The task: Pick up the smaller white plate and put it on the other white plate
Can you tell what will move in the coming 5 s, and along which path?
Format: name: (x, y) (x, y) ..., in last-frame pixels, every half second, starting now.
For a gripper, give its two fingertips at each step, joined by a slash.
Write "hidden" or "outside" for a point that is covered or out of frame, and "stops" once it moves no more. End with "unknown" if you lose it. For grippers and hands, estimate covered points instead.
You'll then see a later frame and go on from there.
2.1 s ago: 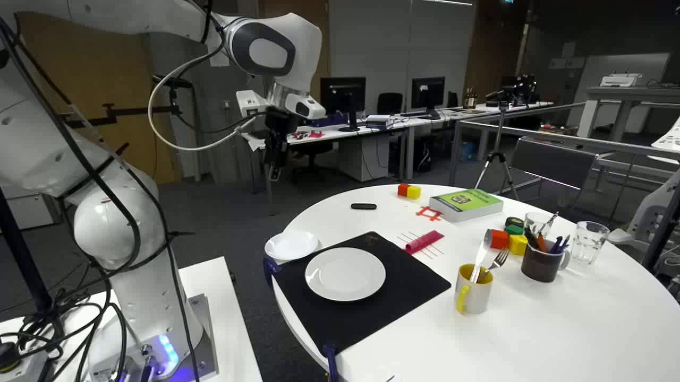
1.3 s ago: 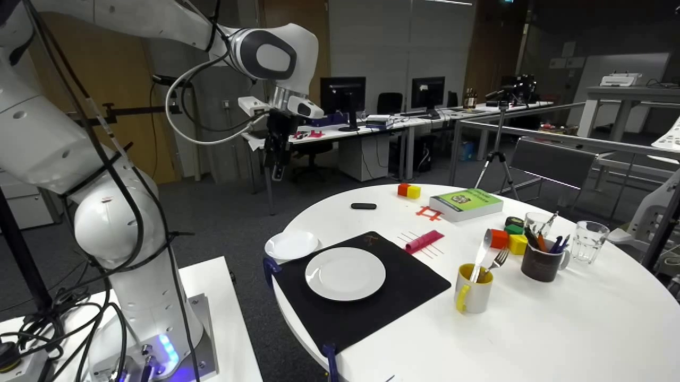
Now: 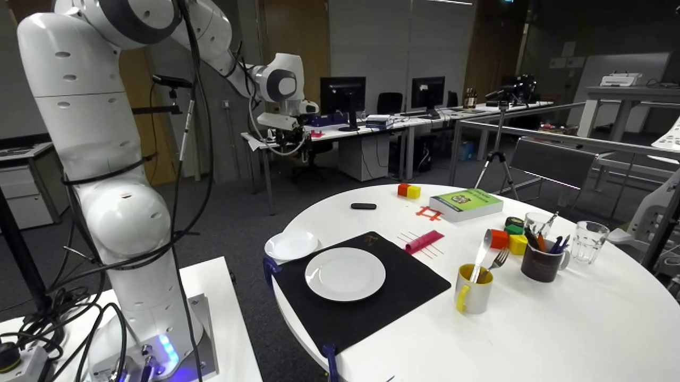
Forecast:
gripper: (305, 161)/(286, 156) (289, 167)/(274, 158) (287, 169)/(273, 161) (274, 176)/(261, 167) (244, 185)/(232, 181) (245, 188)/(230, 190) (264, 183)/(245, 189) (267, 182)/(248, 188) (267, 186)/(252, 194) (258, 185)/(246, 199) (257, 189)/(248, 205)

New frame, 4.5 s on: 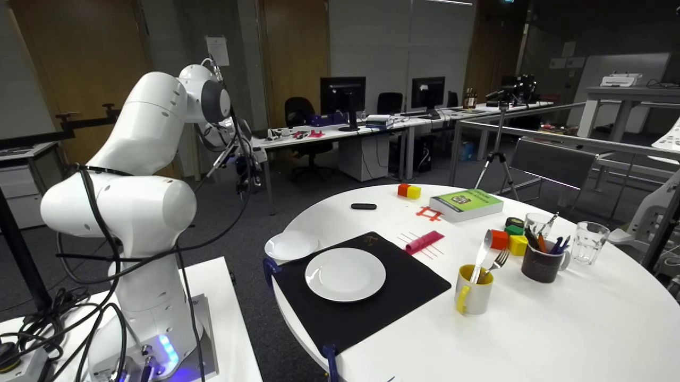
gripper: (258, 185)/(246, 199) (257, 190)/(249, 206) (261, 207)/(251, 220) (255, 219)/(244, 233) (256, 216)/(244, 231) (260, 215)/(249, 232) (268, 214)/(258, 232) (277, 214)/(268, 233) (283, 217)/(273, 234) (275, 224)/(263, 239) (259, 223)/(247, 240)

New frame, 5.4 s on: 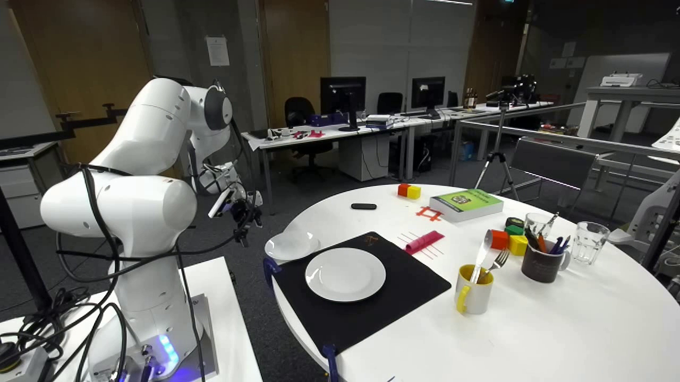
small white plate: (291, 245) (291, 245) (291, 245) (291, 245) (291, 245) (299, 239) (300, 232) (294, 229) (292, 240) (293, 244) (294, 249)
gripper: (260, 227)/(247, 245) (268, 233)/(257, 252) (280, 232)/(271, 251) (283, 235)/(274, 251) (278, 244)/(274, 250) (281, 240)/(280, 241) (283, 233)/(282, 234) (276, 224)/(275, 225) (275, 245)/(274, 246) stops

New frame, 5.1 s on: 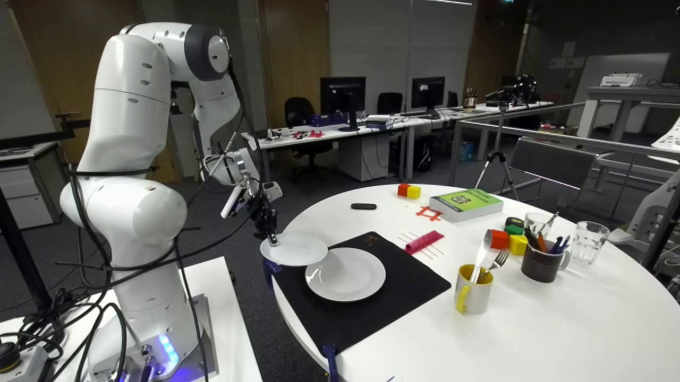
small white plate: (294, 249) (295, 249) (313, 249) (331, 248) (339, 252) (341, 260) (340, 267) stops
gripper: (275, 245)/(274, 246) (276, 246)/(275, 247) (294, 246)/(294, 247) (310, 246)/(310, 247) (318, 250)/(317, 250) (320, 256)/(319, 257) (319, 262)/(318, 263) (321, 264)/(320, 265) (322, 264)/(321, 265) (329, 257)/(319, 266) (332, 248)/(317, 261)

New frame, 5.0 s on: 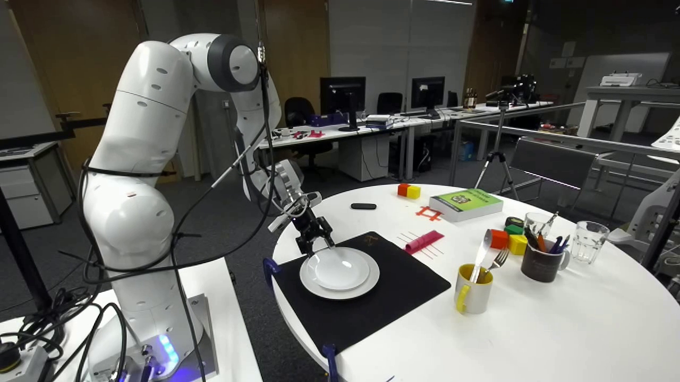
gripper: (332, 248)/(317, 261) (332, 245)/(315, 254) (329, 249)/(311, 253) (326, 246)/(309, 246) (324, 234)/(309, 232) (320, 215)/(309, 214) (311, 192)/(304, 194) (296, 166)/(294, 173) (286, 145)/(289, 154) (278, 128)/(281, 137) (277, 126)/(276, 135)

